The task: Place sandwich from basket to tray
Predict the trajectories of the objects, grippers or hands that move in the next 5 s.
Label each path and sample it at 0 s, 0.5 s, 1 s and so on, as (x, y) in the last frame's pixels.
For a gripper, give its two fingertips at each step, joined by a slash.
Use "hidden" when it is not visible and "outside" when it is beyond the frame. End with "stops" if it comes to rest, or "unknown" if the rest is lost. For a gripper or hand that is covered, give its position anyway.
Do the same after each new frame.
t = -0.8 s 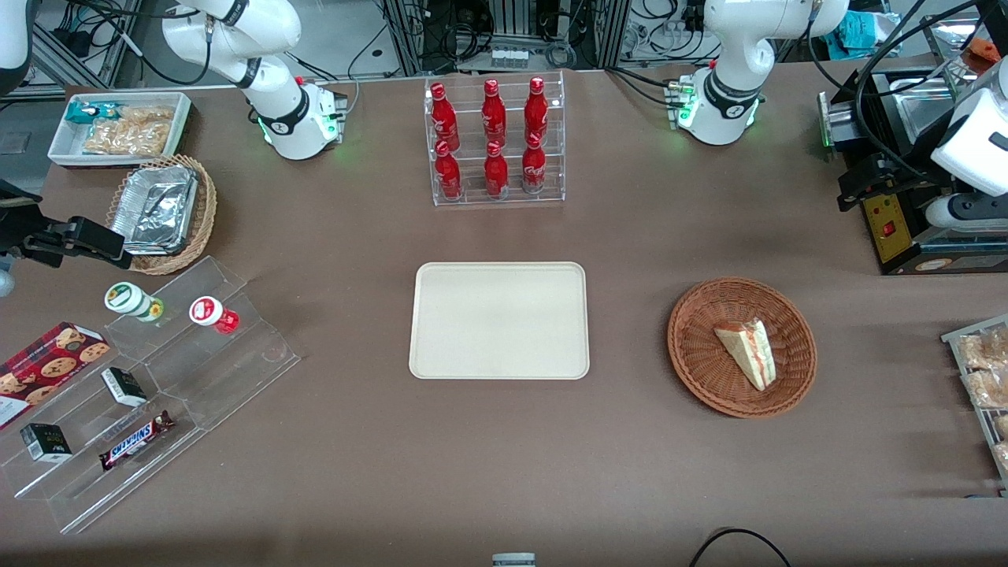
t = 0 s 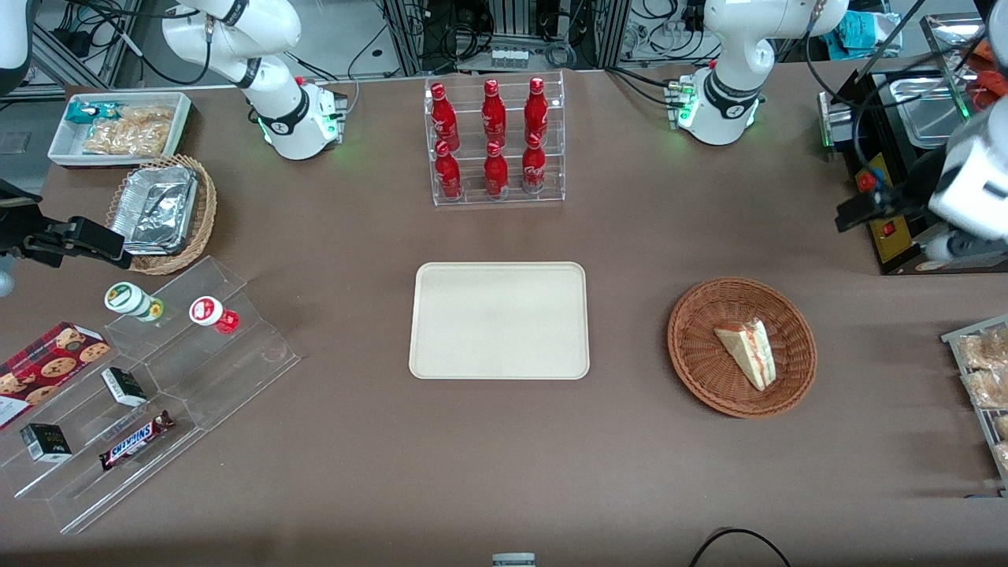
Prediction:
wrapped triangular sandwich: (748, 351) (748, 351) (748, 351) (748, 352) (742, 353) (687, 344) (576, 335) (520, 333) (505, 329) stops
gripper: (839, 227)/(900, 216) (785, 306)/(833, 288) (742, 342)/(780, 318) (733, 349)/(766, 324) (738, 343)/(752, 332) (679, 323)/(695, 316) (563, 307)/(579, 304) (508, 313)/(523, 311) (499, 311)/(514, 309) (498, 314)/(542, 304) (658, 285)/(711, 277)

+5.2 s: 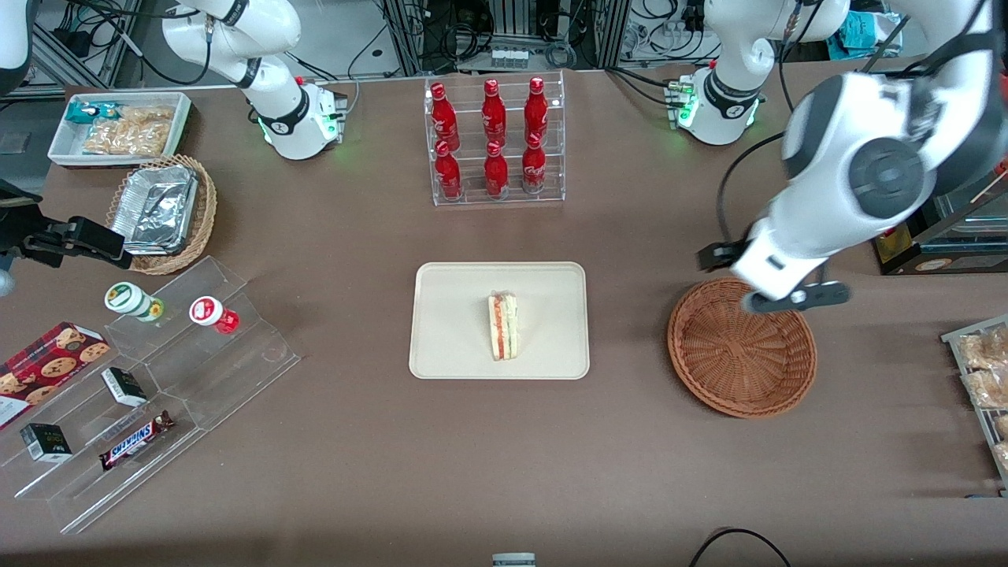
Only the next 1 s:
gripper: (710, 267)/(765, 260) (784, 224)/(843, 219) (797, 219)/(859, 214)

